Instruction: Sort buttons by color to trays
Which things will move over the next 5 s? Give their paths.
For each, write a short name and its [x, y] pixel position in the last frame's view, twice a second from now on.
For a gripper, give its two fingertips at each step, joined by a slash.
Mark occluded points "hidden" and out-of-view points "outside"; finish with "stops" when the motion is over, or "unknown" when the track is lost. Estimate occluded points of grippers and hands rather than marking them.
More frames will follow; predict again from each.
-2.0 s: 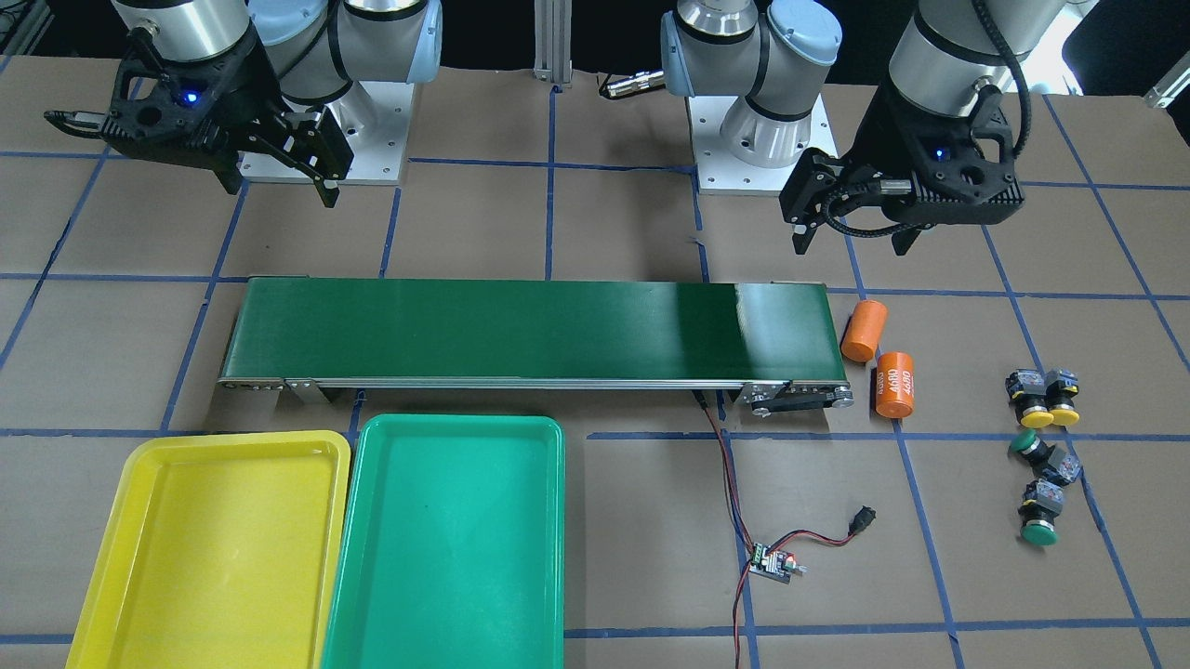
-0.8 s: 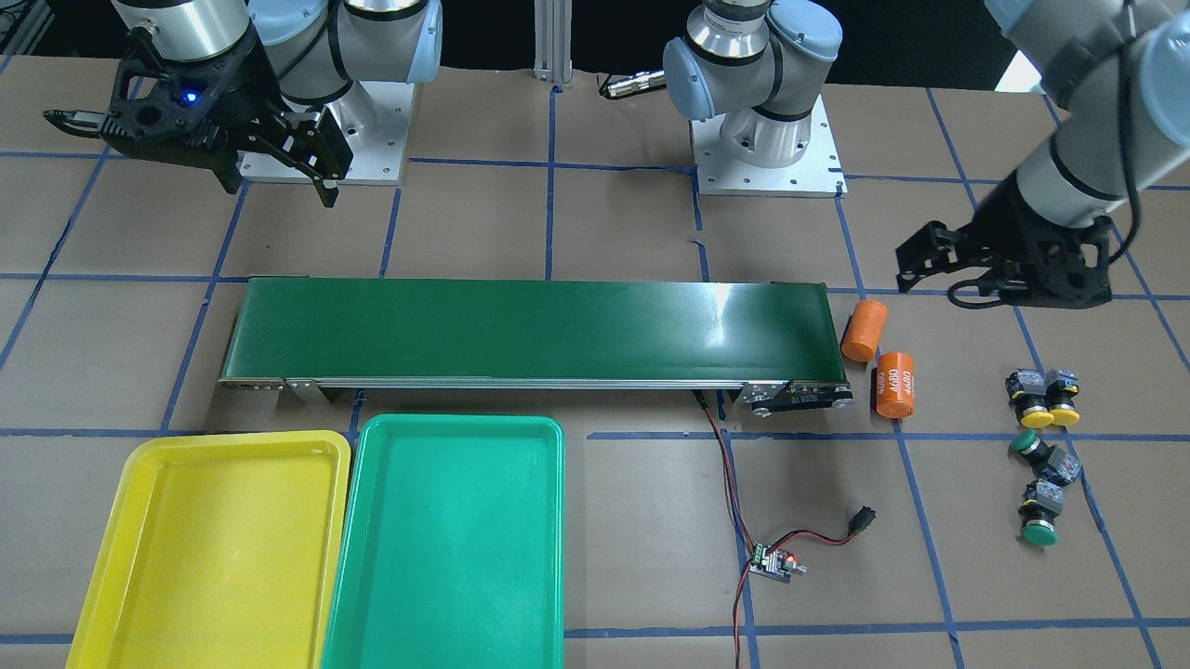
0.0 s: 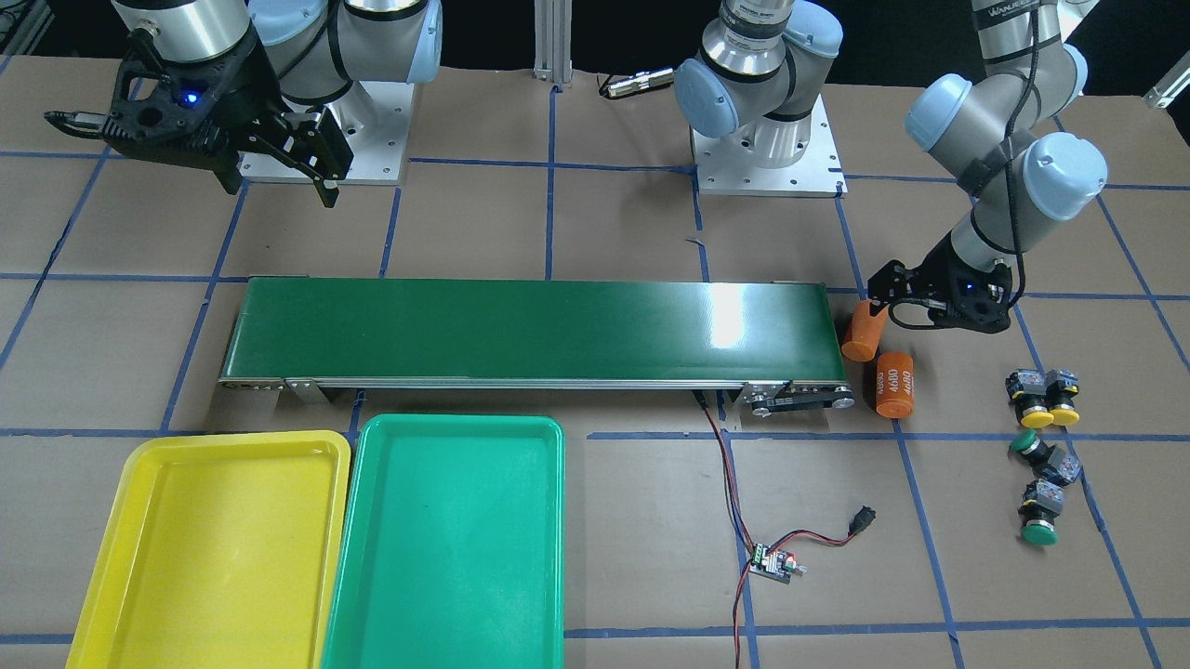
plain orange cylinder: [863, 329] [864, 330] [870, 331] [880, 331] [857, 329] [815, 327] [773, 324] [754, 323] [742, 323] [729, 323] [716, 324]
robot's left gripper: [929, 325]/[871, 313] [896, 329]/[843, 309] [883, 335]/[841, 315] [896, 328]/[867, 314] [888, 304]/[860, 282] [805, 321]/[789, 291] [787, 333]/[773, 295] [834, 336]/[805, 282] [943, 376]/[893, 329] [930, 385]/[876, 353] [918, 388]/[877, 367]

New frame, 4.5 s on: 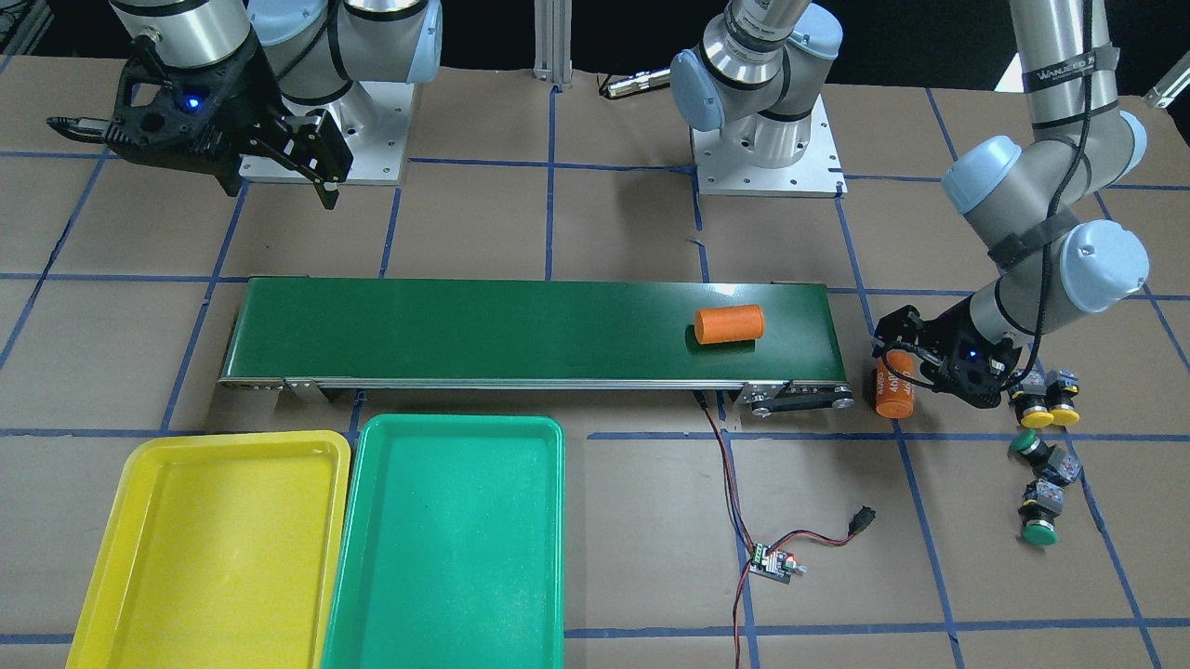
plain orange cylinder: [729, 323] [716, 324] [703, 325] [689, 325] [676, 325] [663, 325] [651, 325] [641, 324] [630, 323] [617, 323] [603, 323]
orange cylinder marked 4680: [894, 385] [883, 366] [872, 348] [855, 331] [812, 325] [769, 318] [747, 317] [737, 318] [727, 319] [713, 320] [700, 320]
green push button: [1039, 513] [1039, 513] [1039, 513] [1039, 513] [1039, 513] [1039, 513] [1039, 513] [1039, 513] [1039, 513] [1035, 510] [993, 479]
robot's left gripper: [930, 386]/[875, 354] [918, 388]/[877, 367] [948, 378]/[915, 361] [862, 330]/[840, 301] [790, 332]/[777, 303] [821, 341]/[789, 289] [946, 360]/[894, 309] [1079, 460]/[1015, 412] [1086, 509]/[1022, 467] [1062, 514]/[1010, 481] [1045, 495]/[1017, 477]

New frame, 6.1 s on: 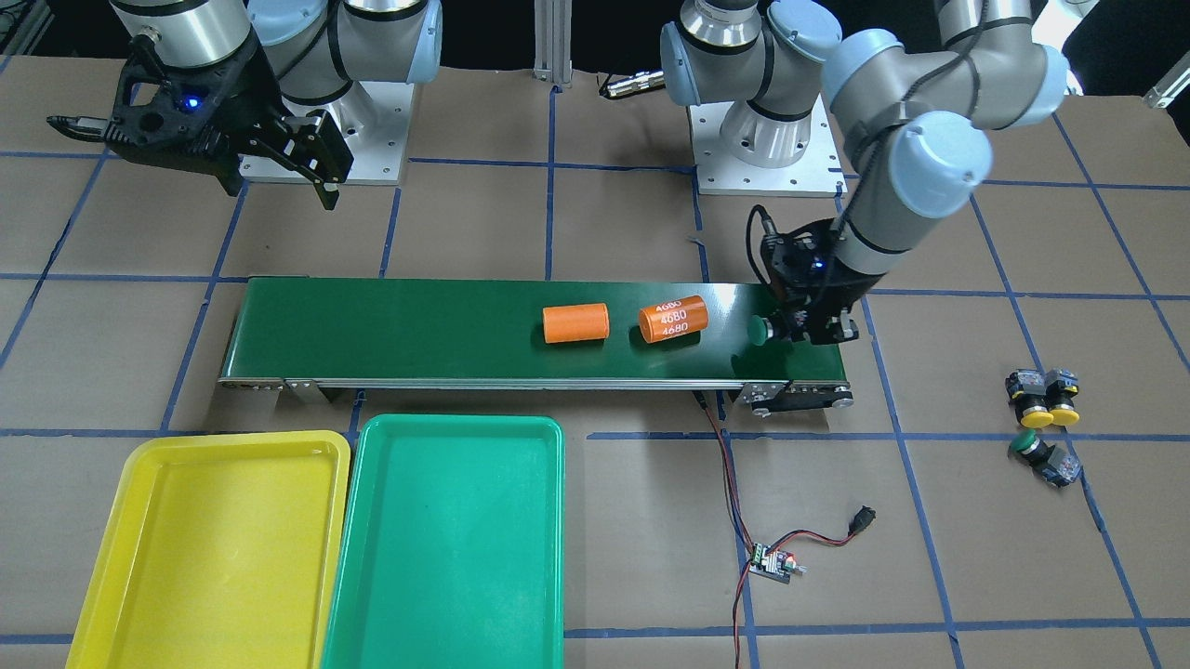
plain orange cylinder: [575, 323] [564, 323] [553, 323] [544, 323] [534, 323] [521, 323] [507, 323] [492, 323] [482, 323] [473, 322] [460, 322]
orange cylinder marked 4680: [673, 320] [661, 320] [650, 320] [641, 320] [632, 320] [620, 320] [607, 320] [592, 320] [583, 320] [574, 320] [560, 320]
green push button: [783, 327] [761, 333] [743, 336] [733, 335] [724, 335] [711, 334] [698, 334] [685, 334] [676, 334] [667, 334] [654, 334]
robot's left gripper: [799, 337]/[788, 312] [796, 350]/[775, 299] [934, 378]/[888, 321] [1089, 437]/[1024, 390] [1085, 463]/[1026, 422] [1075, 474]/[1018, 434] [1071, 476]/[1014, 436] [1080, 479]/[1022, 439] stops

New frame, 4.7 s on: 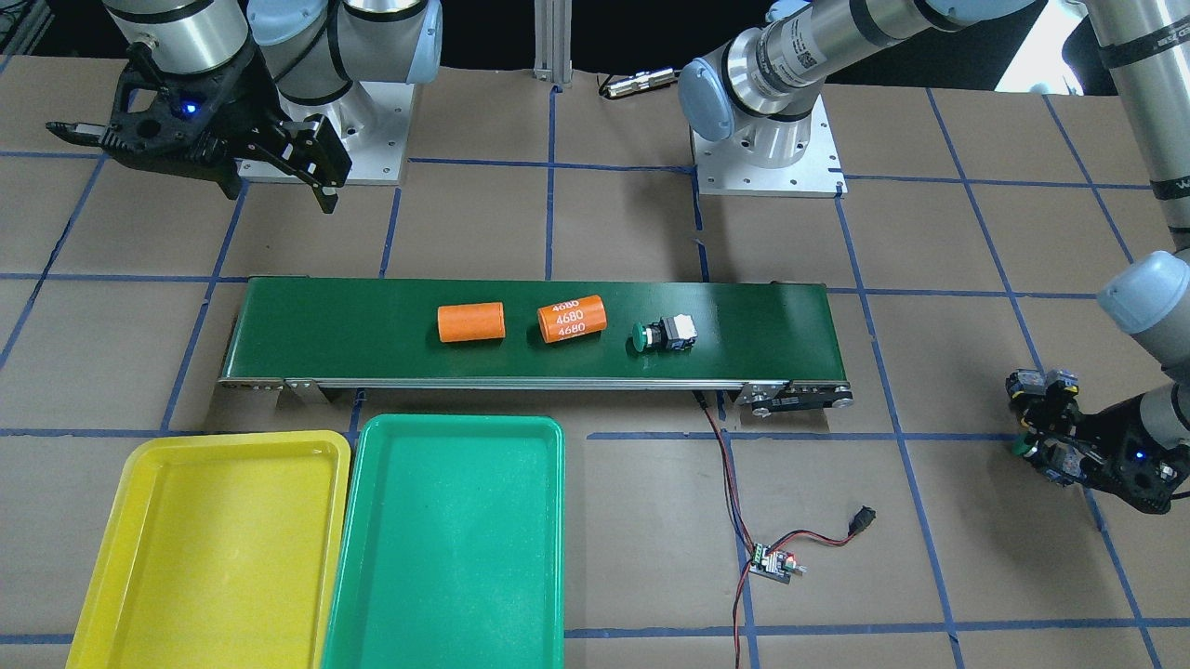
plain orange cylinder: [470, 322] [455, 322] [441, 322] [429, 322] [417, 322] [405, 322] [392, 322] [380, 322] [367, 321] [356, 320] [344, 320]
orange cylinder marked 4680: [571, 320] [555, 320] [541, 319] [530, 318] [519, 318] [507, 318] [495, 318] [483, 318] [471, 318] [460, 318] [448, 318]
green push button: [664, 334] [650, 334] [636, 334] [624, 334] [612, 334] [600, 334] [588, 334] [576, 334] [564, 334] [554, 334] [543, 334]
green push button: [1047, 457] [1047, 457] [1045, 456] [1041, 454] [1035, 437] [1010, 411] [920, 385] [831, 360] [749, 336] [743, 334] [735, 333]
robot's left gripper: [1083, 481]/[1024, 441] [1082, 479]/[1024, 440] [1075, 477]/[1019, 438] [1067, 477]/[1012, 438] [1055, 476]/[1011, 441] [1016, 412]/[968, 389] [885, 327]/[833, 320] [794, 322]/[742, 318] [781, 329]/[721, 326] [832, 343]/[768, 342] [998, 369]/[933, 361]
robot's right gripper: [329, 207]/[241, 194] [330, 208]/[243, 194] [330, 208]/[243, 194] [330, 207]/[243, 194] [329, 206]/[242, 193] [330, 207]/[242, 193] [330, 208]/[243, 195] [329, 214]/[251, 187] [318, 213]/[265, 164] [331, 214]/[299, 156] [363, 236]/[336, 178]

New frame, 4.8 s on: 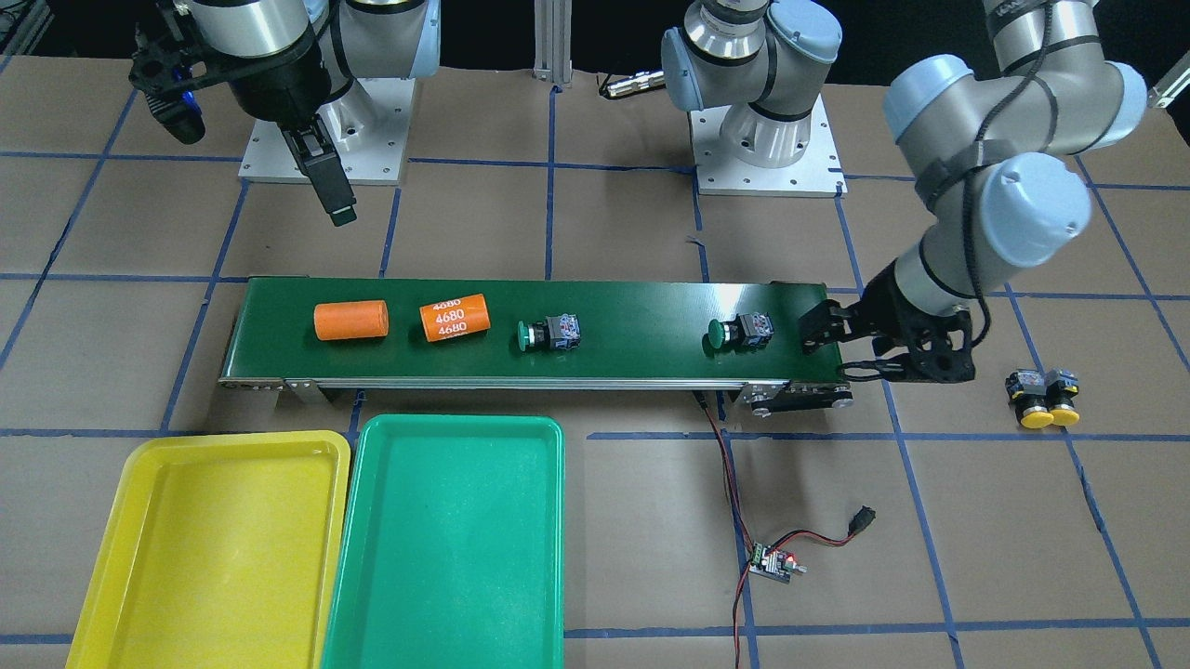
plain orange cylinder: [350, 320] [336, 320] [322, 320] [308, 320] [297, 319] [286, 318] [273, 318] [261, 318] [244, 317] [227, 316] [198, 334]
orange cylinder marked 4680: [454, 318] [440, 319] [427, 320] [414, 321] [403, 322] [392, 322] [379, 322] [367, 322] [352, 321] [338, 320] [324, 320]
green push button: [548, 334] [535, 334] [522, 333] [509, 333] [498, 333] [487, 333] [474, 333] [462, 333] [454, 356] [447, 381] [442, 428]
green push button: [740, 333] [727, 333] [714, 333] [700, 333] [691, 332] [682, 331] [669, 331] [657, 331] [644, 331] [631, 331] [619, 331]
yellow push button: [1062, 398] [1062, 398] [1062, 398] [1062, 398] [1061, 398] [1061, 397] [1066, 395] [1071, 392] [941, 368] [804, 343] [748, 338]
robot's left gripper: [927, 358]/[862, 353] [1083, 377]/[1018, 368] [1120, 396]/[1056, 384] [1110, 402]/[1049, 390] [1106, 404]/[1046, 391] [1092, 405]/[1050, 395] [1088, 399]/[1065, 393] [1073, 391]/[1050, 385] [936, 376]/[912, 368] [797, 333]/[774, 328] [760, 335]/[729, 332]
robot's right gripper: [355, 227]/[328, 169] [372, 247]/[346, 191] [395, 262]/[369, 206] [448, 304]/[425, 248] [471, 354]/[451, 297] [473, 359]/[455, 302] [472, 354]/[454, 298] [471, 352]/[454, 299] [467, 341]/[458, 315] [458, 374]/[447, 348] [468, 472]/[455, 444]

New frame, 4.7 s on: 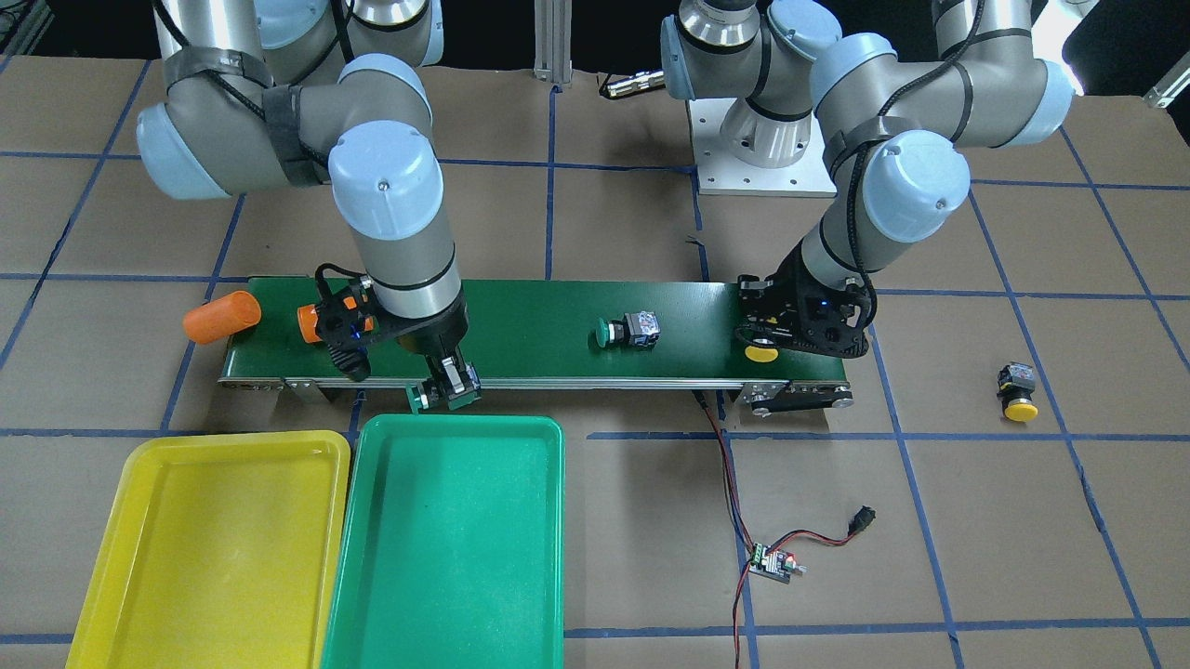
plain orange cylinder: [221, 316] [187, 342] [154, 368] [154, 368] [154, 368] [154, 368] [153, 369] [148, 371] [143, 373] [138, 374] [134, 375]
orange cylinder marked 4680: [333, 320] [321, 320] [308, 320] [294, 319] [280, 318] [266, 318] [248, 321] [225, 329] [202, 338] stops
green push button: [444, 388] [442, 446] [439, 502] stops
green push button: [627, 331] [615, 331] [604, 331] [590, 331] [576, 331] [563, 330] [550, 329] [539, 329] [528, 329] [513, 329] [498, 329]
yellow push button: [761, 334] [742, 339] [723, 344] [709, 344] [695, 344] [682, 344] [669, 344] [658, 344] [647, 344] [632, 343] [617, 342]
yellow push button: [1017, 392] [1017, 392] [1017, 392] [1017, 392] [1017, 392] [1017, 392] [993, 385] [923, 366] [853, 347] [787, 339] [732, 340]
robot's left gripper: [775, 328]/[752, 325] [773, 336]/[724, 332] [892, 353]/[822, 352] [1039, 394]/[973, 383] [1066, 402]/[1007, 387] [1038, 398]/[985, 381] [1018, 386]/[993, 377] [964, 357]/[936, 349] [823, 333]/[793, 327] [758, 333]/[726, 329] [795, 326]/[729, 320]
robot's right gripper: [459, 402]/[446, 374] [469, 494]/[456, 466] [445, 517]/[429, 480] [428, 479]/[399, 415] [403, 345]/[372, 283] [407, 296]/[378, 237] [419, 306]/[389, 248] [424, 327]/[395, 270] [450, 342]/[421, 286] [461, 339]/[434, 284] [473, 351]/[448, 296]

